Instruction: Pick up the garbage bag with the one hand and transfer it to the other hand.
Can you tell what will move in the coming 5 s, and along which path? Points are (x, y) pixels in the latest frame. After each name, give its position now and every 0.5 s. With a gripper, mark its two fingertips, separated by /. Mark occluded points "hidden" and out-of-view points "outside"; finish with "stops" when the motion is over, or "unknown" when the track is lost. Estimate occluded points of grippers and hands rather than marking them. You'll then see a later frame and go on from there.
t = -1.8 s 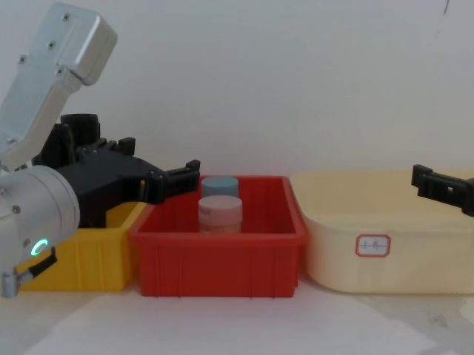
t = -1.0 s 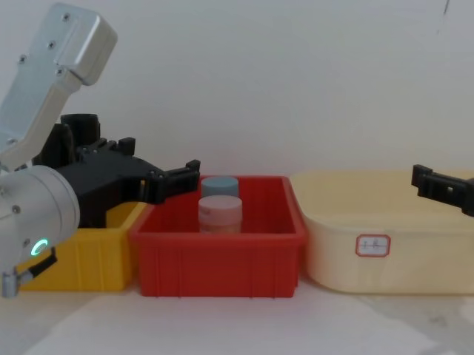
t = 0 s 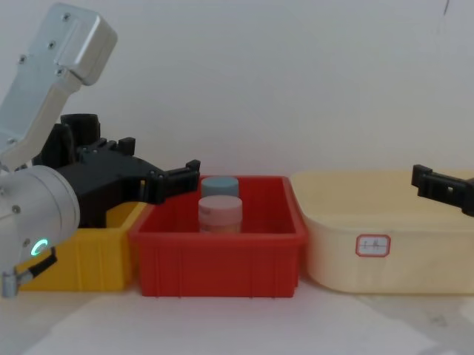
robot's left gripper: (137, 141)/(198, 166) (137, 141)/(198, 166) (137, 135)/(199, 159) (135, 118)/(199, 135) (76, 120)/(144, 131) (10, 146)/(81, 155) outside/(58, 175) outside/(48, 185) outside/(56, 187) (6, 180)/(63, 193) (9, 188)/(64, 200)

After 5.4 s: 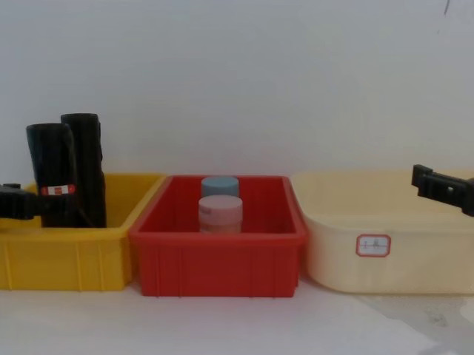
robot's left gripper: (22, 187)/(75, 200) (26, 189)/(77, 200) (33, 192)/(82, 203) (41, 188)/(89, 200) (49, 180)/(96, 190) (50, 180)/(97, 190) (42, 193)/(90, 204) (39, 198)/(87, 209) (39, 192)/(87, 203) (46, 181)/(93, 192) (56, 179)/(90, 187)

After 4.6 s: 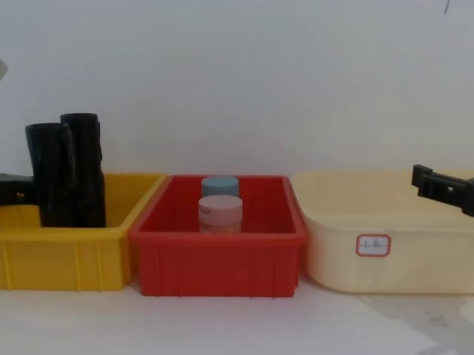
robot's left gripper: (47, 180)/(94, 191) (58, 179)/(89, 186) (62, 179)/(85, 184) stops
robot's right gripper: (415, 170)/outside (415, 170)/outside (403, 167)/(469, 153) (335, 152)/(392, 128) (242, 129)/(290, 101) (191, 145)/(234, 119) (178, 166)/(220, 146) (185, 183)/(225, 164) (196, 202)/(234, 181) (199, 212)/(236, 191) (196, 222)/(232, 201)

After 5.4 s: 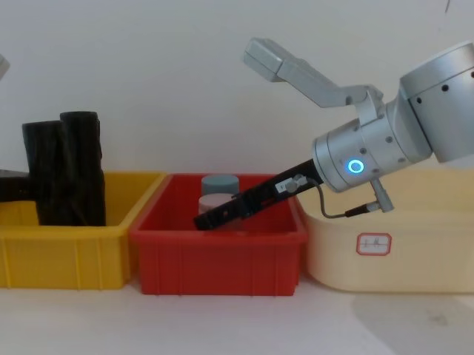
black garbage bag roll: (54, 191) (54, 191) (54, 191) (48, 134) (42, 77) (53, 41) (73, 18) (90, 6) (99, 10) (110, 10) (135, 11)
pink-lidded toothpick jar: (221, 231) (219, 230) (219, 209) (262, 154) (304, 98) (348, 101) (394, 144) (416, 179) (401, 204) (396, 214) (396, 214)
robot's left gripper: (63, 179)/(84, 184) (63, 179)/(84, 184) (63, 179)/(84, 184) (59, 158)/(81, 163) (47, 82)/(71, 86) outside outside outside outside outside outside
robot's right gripper: (195, 224)/(228, 205) (199, 222)/(223, 209) (199, 203)/(223, 191) (214, 125)/(242, 115) (274, 59)/(307, 53) (343, 72)/(380, 66) (393, 135)/(431, 127) (398, 160)/(437, 149) (392, 167)/(447, 151) (391, 166)/(445, 149) (363, 143)/(414, 125)

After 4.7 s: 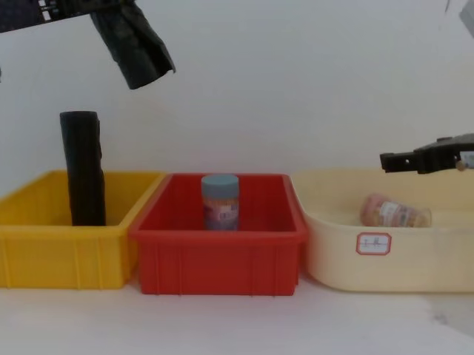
black garbage bag roll: (115, 9) (149, 13) (156, 25) (152, 55) (151, 71) (156, 69) (161, 64) (163, 61) (167, 62) (176, 67) (180, 70)
robot's left gripper: outside outside (176, 13)/(184, 10) (175, 50)/(183, 55) (174, 65)/(182, 73) (180, 60)/(189, 67) (184, 54)/(194, 60) (185, 52)/(195, 58) (187, 52)/(197, 58) (200, 60)/(208, 66) (204, 62)/(212, 69)
robot's right gripper: (383, 158)/(436, 141) (345, 127)/(396, 109) (304, 74)/(352, 60) (294, 54)/(339, 45) (261, 39)/(304, 33) (227, 29)/(272, 27) (210, 17)/(256, 17) (196, 10)/(243, 10) (197, 28)/(246, 22) (197, 24)/(245, 18) outside

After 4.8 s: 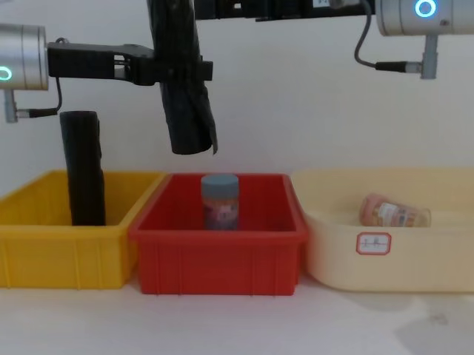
robot's right gripper: (195, 7)/(243, 4) outside (171, 3)/(218, 3) (160, 8)/(206, 7) (149, 14)/(195, 12) (139, 15)/(186, 13) (128, 15)/(176, 14) (120, 17)/(168, 15) (119, 18)/(161, 16) (125, 18)/(153, 17) (126, 18)/(151, 17)

